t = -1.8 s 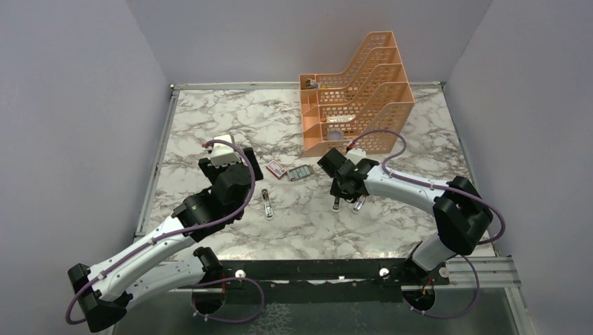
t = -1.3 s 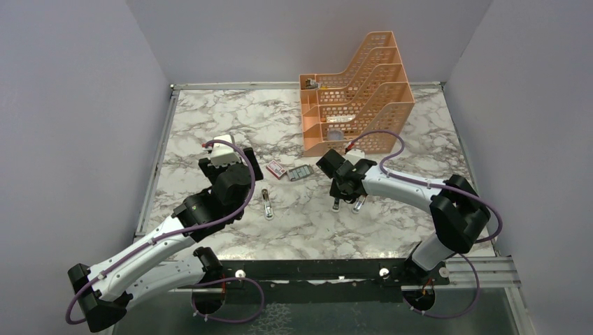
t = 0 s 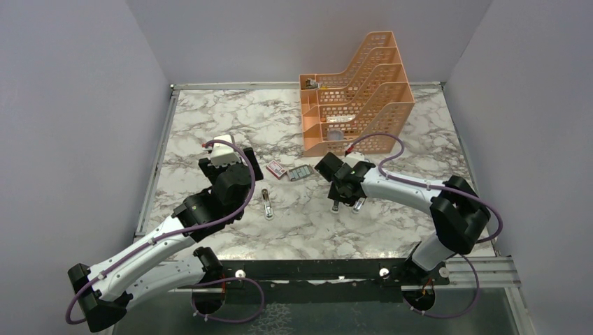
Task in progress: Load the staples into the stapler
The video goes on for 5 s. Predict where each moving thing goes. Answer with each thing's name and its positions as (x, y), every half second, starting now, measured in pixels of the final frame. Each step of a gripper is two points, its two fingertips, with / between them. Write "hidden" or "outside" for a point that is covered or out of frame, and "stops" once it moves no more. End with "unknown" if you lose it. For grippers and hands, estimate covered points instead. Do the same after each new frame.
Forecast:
robot's right gripper: (335, 196)/(341, 198) (329, 188)/(338, 189) (300, 175)/(308, 174) (296, 162)/(303, 161) (300, 163)/(307, 162) (308, 178)/(314, 177) (305, 175)/(308, 175) (298, 178)/(301, 177) stops

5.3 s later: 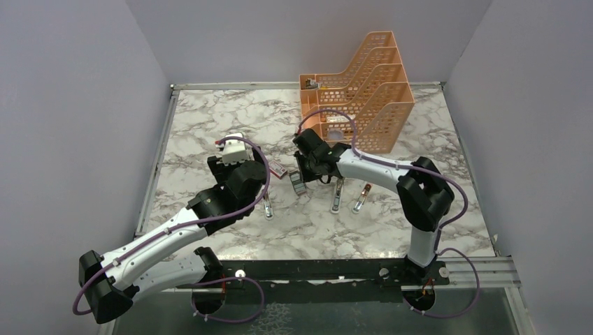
robot's right gripper: (302, 179)/(305, 178) (312, 204)/(315, 203) (307, 208)/(315, 205) (306, 201)/(315, 199) (311, 203)/(317, 202) (310, 204)/(318, 202) (312, 198)/(317, 197) (317, 198)/(320, 198) (317, 203)/(319, 203) (317, 208)/(319, 208) (318, 213)/(318, 213)

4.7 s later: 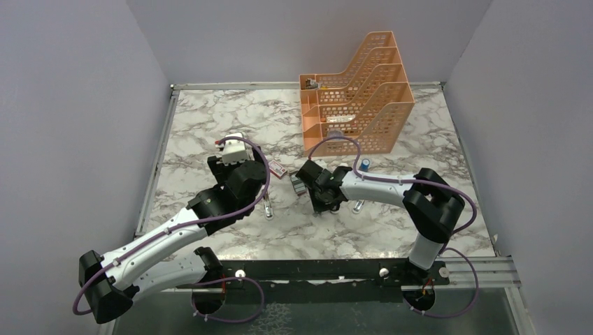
robot's right gripper: (319, 210)/(320, 210) (318, 213)/(320, 212) (311, 211)/(320, 208) (309, 214)/(315, 211) (311, 214)/(314, 213) (314, 206)/(318, 206) (350, 192)/(354, 193) (361, 196)/(364, 198) stops

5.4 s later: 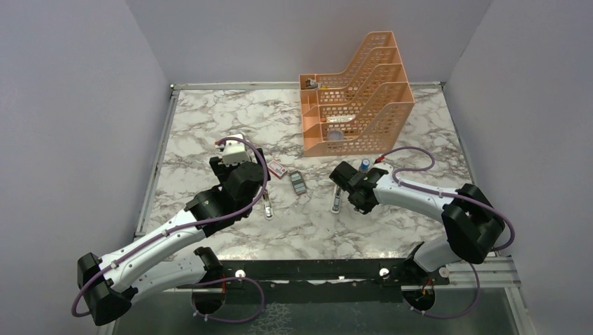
robot's left gripper: (232, 164)/(260, 159) (232, 164)/(260, 159) (232, 164)/(260, 159) (238, 165)/(265, 161) (237, 180)/(254, 176) (242, 206)/(252, 201) (259, 218)/(264, 215) (263, 216)/(265, 215) stops
robot's right gripper: (360, 200)/(363, 202) (360, 200)/(363, 202) (359, 200)/(365, 203) (351, 186)/(365, 192) (302, 175)/(316, 173) (271, 182)/(282, 180) (260, 191)/(270, 188) (261, 192)/(269, 190) (262, 195)/(268, 192) (264, 196)/(269, 193) (258, 188)/(270, 184)

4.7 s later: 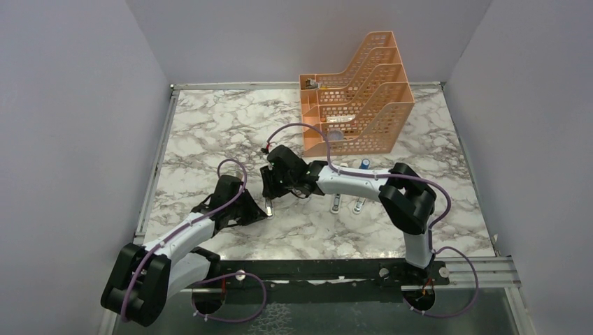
robot's right gripper: (264, 195)/(270, 192) (256, 184)/(269, 181) (265, 192)/(271, 190) (270, 197)/(276, 194) (270, 199)/(276, 197) (269, 200)/(276, 197) (268, 202)/(276, 199) (264, 209)/(273, 205) (264, 215)/(274, 211) stops

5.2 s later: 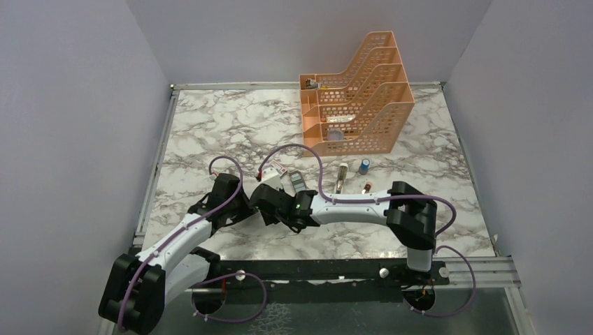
tray of staples: (297, 182) (297, 182) (297, 182) (297, 182) (297, 182) hidden hidden (315, 167) (320, 168) stops
robot's left gripper: (254, 211)/(256, 209) (253, 210)/(256, 209) (253, 210)/(256, 208) (252, 210)/(256, 208) (254, 190)/(271, 183) (282, 191)/(299, 188) (308, 200)/(318, 198) (325, 204)/(329, 203) (333, 208)/(334, 208) stops
robot's right gripper: (265, 212)/(276, 207) (268, 211)/(273, 209) (269, 212)/(273, 210) (269, 197)/(279, 193) (320, 153)/(341, 153) (339, 154)/(355, 155) (341, 167)/(350, 167) (340, 170)/(349, 169) (340, 171)/(348, 171) (341, 180)/(349, 178) (340, 188)/(348, 187)

